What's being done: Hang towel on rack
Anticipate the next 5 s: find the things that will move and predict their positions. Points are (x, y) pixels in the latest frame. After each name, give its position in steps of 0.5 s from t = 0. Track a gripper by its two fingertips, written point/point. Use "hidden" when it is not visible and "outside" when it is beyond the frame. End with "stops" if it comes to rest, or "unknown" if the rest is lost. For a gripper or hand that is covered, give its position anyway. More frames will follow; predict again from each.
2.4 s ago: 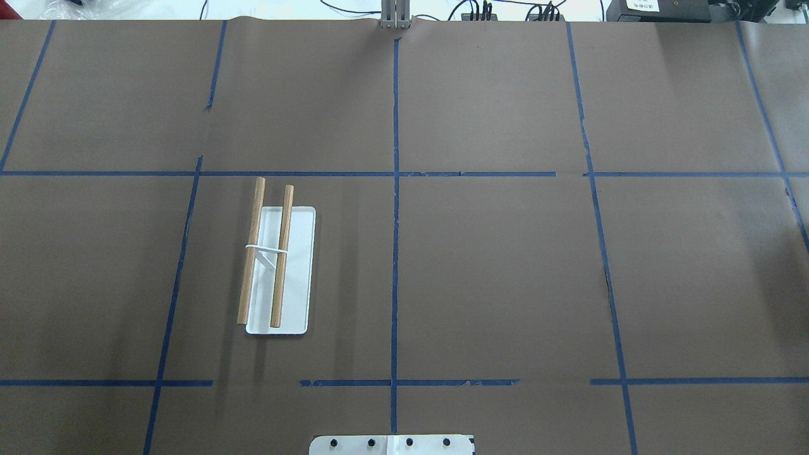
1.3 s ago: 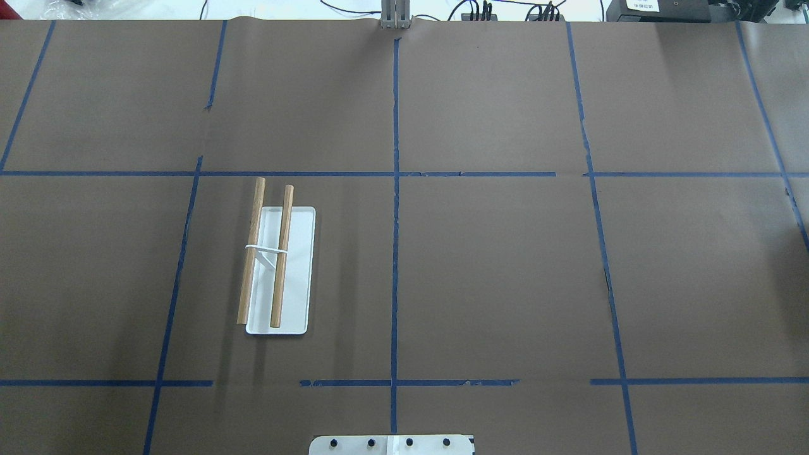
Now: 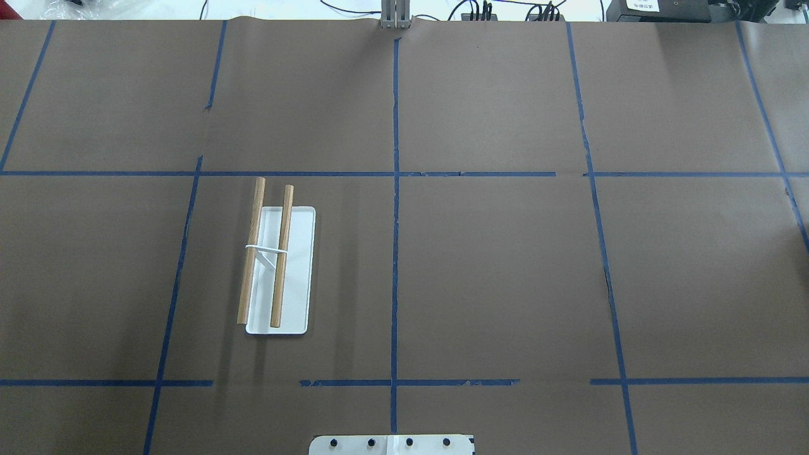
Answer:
purple towel: hidden hidden hidden hidden hidden (798, 212) (777, 136) (705, 71) (551, 68) (444, 106) (398, 123)
robot's left gripper: outside outside outside outside outside outside outside outside outside/(26, 45) (81, 56)/(116, 27) (191, 75)/(219, 28)
robot's right gripper: outside outside outside outside outside outside outside (751, 20)/(752, 20) (574, 25)/(575, 25) (453, 73)/(454, 74) (404, 94)/(405, 94)

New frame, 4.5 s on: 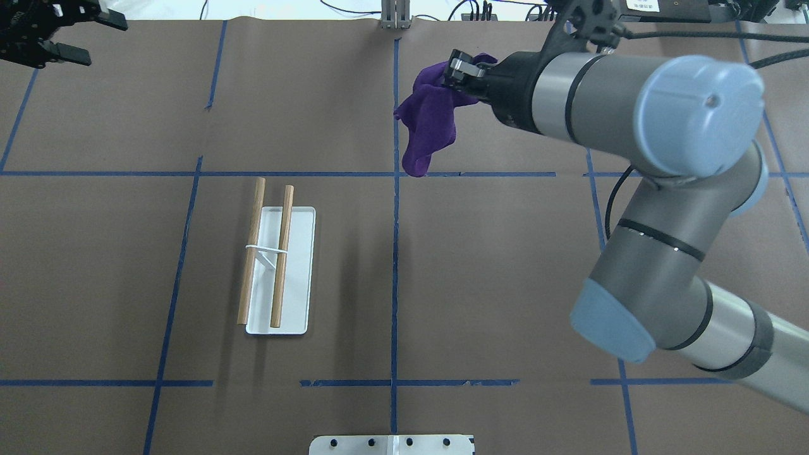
purple towel: (435, 109) (398, 123) (393, 126) (381, 132) (360, 140) (360, 143) stops
robot's left gripper: (89, 58)/(124, 26) (200, 77)/(228, 29) (286, 88)/(312, 30) (316, 94)/(347, 37) (322, 118)/(358, 66) (327, 119)/(363, 68) (331, 116)/(367, 65) (342, 115)/(377, 66) (345, 119)/(378, 73) (345, 120)/(378, 75) (354, 119)/(376, 91)
robot's right gripper: (446, 76)/(447, 77) (403, 94)/(404, 94) (395, 98)/(396, 99) (381, 102)/(382, 102) (362, 111)/(363, 112) (359, 115)/(360, 116) stops

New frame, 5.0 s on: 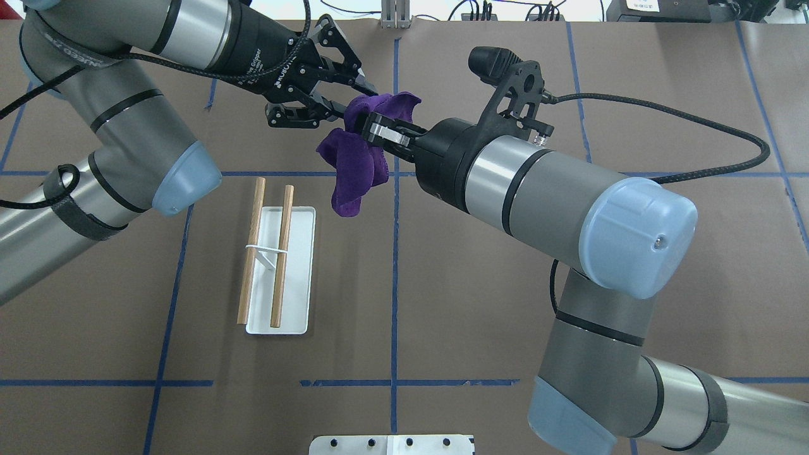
purple towel: (362, 148) (359, 152) (358, 154) (360, 152) (363, 148) (381, 172) (372, 201) (347, 220) (297, 232) (266, 233) (262, 237)
robot's left gripper: (353, 119)/(376, 89) (363, 114)/(364, 113) (360, 112)/(361, 110) (359, 108)/(360, 107) (352, 101)/(353, 100) (367, 125)/(368, 124) (361, 157)/(362, 156) (330, 177)/(331, 176) (261, 193)/(262, 192) (189, 204)/(190, 204) (161, 211)/(163, 210)
robot's right gripper: (358, 119)/(359, 120) (357, 118)/(358, 118) (353, 120)/(381, 131) (406, 135)/(453, 153) (510, 112)/(550, 132) (634, 110)/(676, 120) (692, 138)/(737, 142) (725, 158)/(774, 157) (729, 166)/(777, 165) (730, 169)/(778, 169) (734, 169)/(783, 170)

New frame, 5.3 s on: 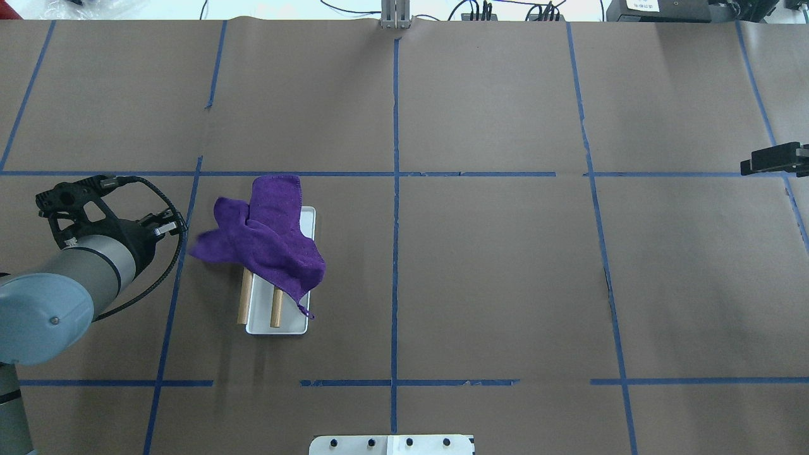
robot's left gripper: (158, 216)/(168, 213) (132, 214)/(186, 206) (92, 185)/(152, 185) (13, 136)/(76, 153) outside outside outside outside stops
robot's right gripper: (735, 169)/(784, 170) (766, 183)/outside outside outside outside outside outside outside outside stops

